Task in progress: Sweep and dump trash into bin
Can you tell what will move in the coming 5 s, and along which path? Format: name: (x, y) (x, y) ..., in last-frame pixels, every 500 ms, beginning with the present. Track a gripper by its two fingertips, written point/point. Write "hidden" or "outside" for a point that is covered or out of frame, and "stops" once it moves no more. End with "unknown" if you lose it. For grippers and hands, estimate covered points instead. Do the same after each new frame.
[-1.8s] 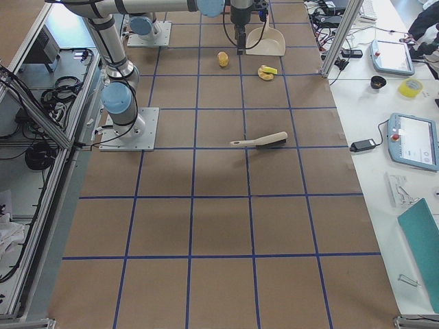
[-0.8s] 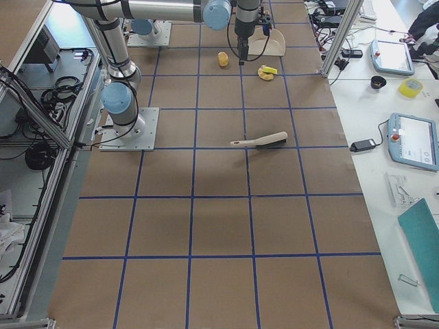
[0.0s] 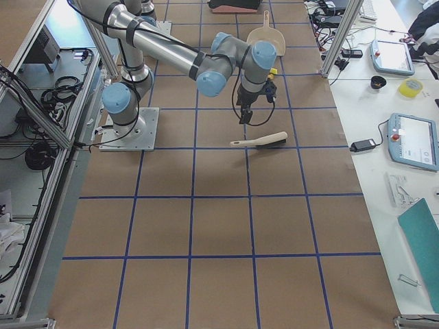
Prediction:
beige hand brush with black bristles: (263, 141) (263, 141) (263, 141) (263, 141) (264, 134) (264, 127) (265, 118) (264, 102) (265, 84) (267, 61) (263, 55)
beige dustpan: (265, 40) (265, 40) (265, 40) (265, 40) (266, 39) (267, 39) (268, 39) (271, 43) stops
yellow and green sponge: (270, 70) (270, 70) (270, 70) (270, 70) (270, 70) (270, 70) (270, 70) (270, 70) (269, 66) (266, 51) (263, 42)
robot's left gripper: outside (250, 6)/(264, 7) (259, 13)/(273, 13) (263, 20)/(277, 18) (263, 22)/(276, 21) (267, 23)/(272, 22) (267, 19)/(272, 19) (269, 24)/(275, 23) stops
robot's right gripper: (240, 105)/(242, 122) (232, 129)/(240, 144) (232, 139)/(240, 152) (235, 144)/(240, 151) (237, 145)/(240, 149) (236, 137)/(238, 141) (237, 115)/(238, 119) (237, 95)/(237, 99) (240, 77)/(240, 81) (240, 62)/(240, 66) (243, 46)/(243, 50)

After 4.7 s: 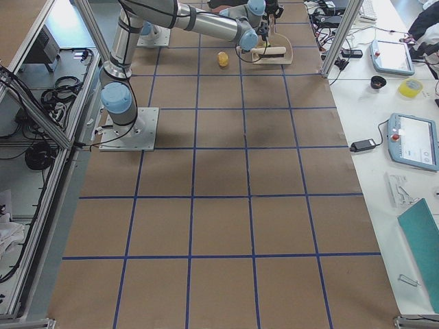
beige hand brush with black bristles: (268, 51) (259, 58) (250, 64) (240, 66) (230, 67) (219, 68) (226, 60) (232, 53) (235, 49) (235, 49) (227, 54)
beige dustpan: (273, 47) (269, 44) (265, 42) (253, 41) (239, 40) (225, 40) stops
yellow and green sponge: (265, 44) (262, 41) (260, 39) (249, 38) (236, 37) (222, 36) (223, 37) stops
curved toy croissant: hidden hidden (254, 45) (244, 45) (230, 44) (217, 44) stops
robot's left gripper: (269, 27)/(274, 26) (269, 26)/(274, 25) (263, 17)/(268, 17) (245, 12)/(250, 12) (231, 15)/(236, 16) (228, 19)/(233, 19) stops
robot's right gripper: (243, 50)/(243, 54) (238, 50)/(238, 54) (223, 56)/(223, 59) (210, 57)/(208, 59) (203, 53)/(201, 55) (200, 51)/(198, 53) (202, 52)/(201, 54) (211, 47)/(210, 50) (215, 38)/(215, 42) (217, 39)/(217, 43) (200, 44)/(199, 47)

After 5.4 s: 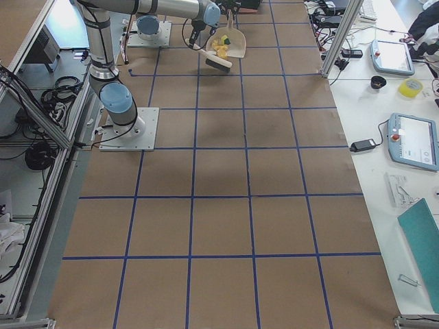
beige hand brush with black bristles: (214, 60) (225, 41) (228, 45) (234, 61) (246, 88) (258, 114) (267, 126) (271, 131) (268, 133) (265, 136) (264, 138)
yellow-orange toy potato: (222, 53) hidden (238, 42) (238, 42) hidden hidden hidden hidden hidden hidden hidden
robot's left gripper: (229, 22)/(234, 22) (229, 22)/(234, 22) (231, 21)/(235, 21) (231, 16)/(236, 16) outside outside outside outside outside outside outside
robot's right gripper: (192, 46)/(190, 48) (201, 34)/(200, 38) (202, 35)/(202, 38) (212, 51)/(211, 54) (233, 72)/(233, 75) (234, 101)/(234, 104) (237, 123)/(237, 128) (243, 130)/(244, 135) (241, 135)/(242, 139) (241, 131)/(242, 145) (240, 112)/(242, 127)

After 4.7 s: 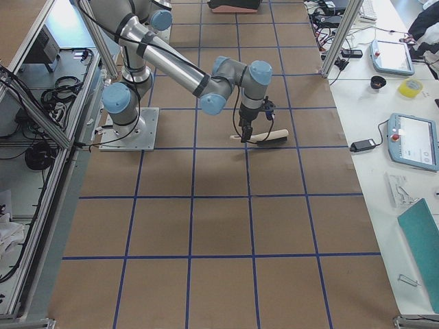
robot's right gripper: (241, 127)/(242, 142) (244, 95)/(244, 111) (242, 62)/(240, 77) (229, 44)/(229, 56) (225, 39)/(226, 51) (229, 38)/(229, 49) (233, 36)/(234, 47) (233, 34)/(233, 45) (234, 34)/(234, 45) stops

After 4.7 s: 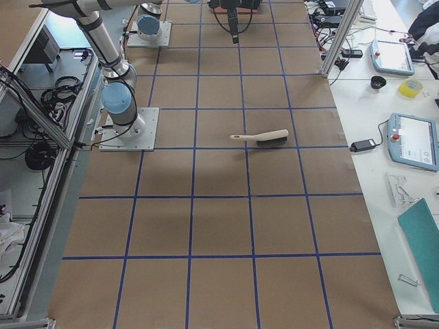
robot's left gripper: outside outside outside outside outside outside outside outside (264, 5)/(270, 6) (265, 11)/(271, 11) (264, 13)/(269, 13)

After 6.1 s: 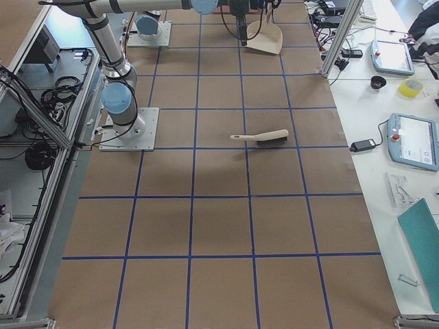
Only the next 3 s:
robot's left gripper: (267, 17)/(272, 17) (266, 18)/(271, 18) (265, 18)/(271, 18) (262, 10)/(275, 10) outside outside outside

